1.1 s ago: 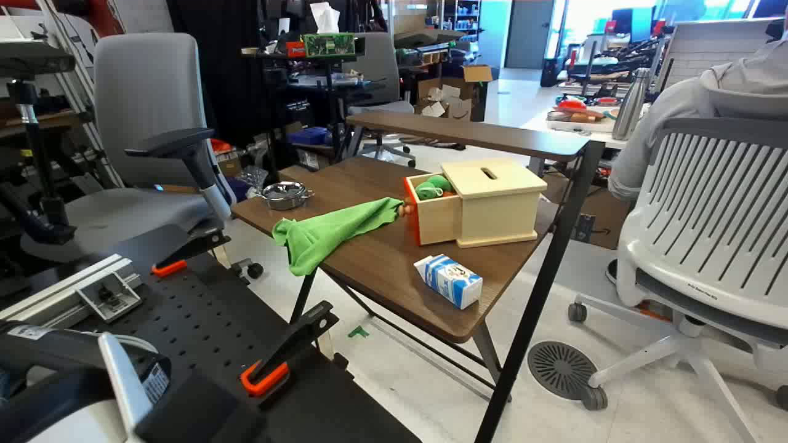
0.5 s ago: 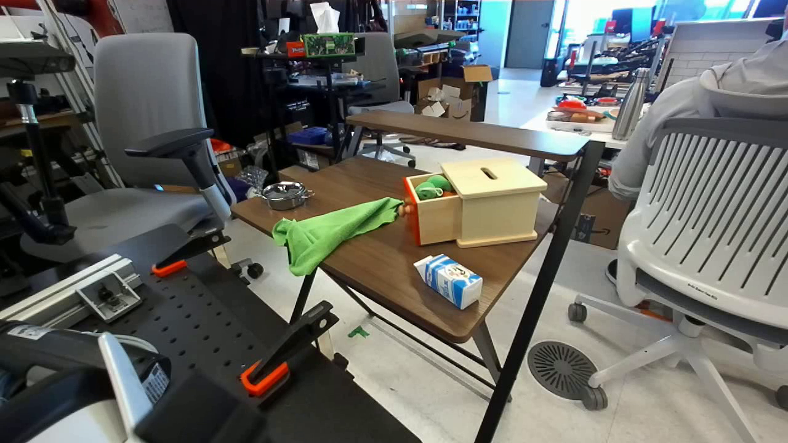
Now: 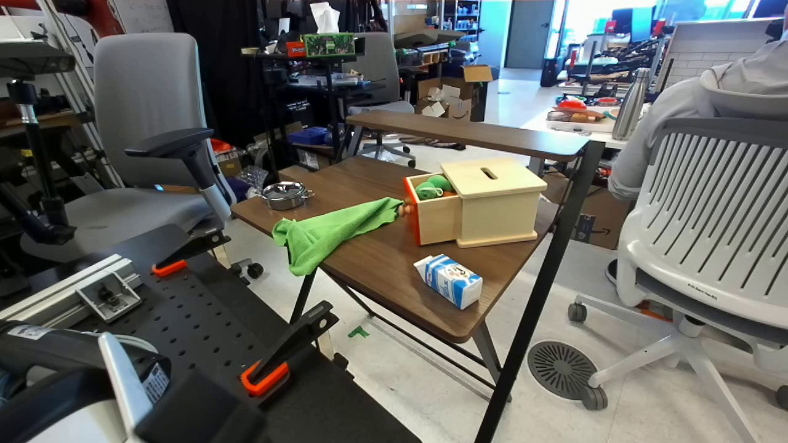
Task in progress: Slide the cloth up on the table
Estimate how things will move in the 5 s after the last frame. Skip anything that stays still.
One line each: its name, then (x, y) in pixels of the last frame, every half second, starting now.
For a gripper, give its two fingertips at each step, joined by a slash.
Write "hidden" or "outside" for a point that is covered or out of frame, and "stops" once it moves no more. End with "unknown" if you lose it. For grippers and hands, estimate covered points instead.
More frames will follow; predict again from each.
green cloth: (329, 230) (329, 230) (329, 230) (329, 230) (329, 230) (329, 230) (330, 230) (336, 225) (347, 215) (360, 202) (366, 192)
gripper: outside outside (319, 8)/(246, 43) (324, 123)/(267, 130) (323, 184)/(275, 183) (324, 213)/(280, 212) (343, 229)/(301, 229) (355, 234)/(315, 235) (365, 223)/(328, 225) (377, 208)/(342, 211) (380, 198)/(347, 202)

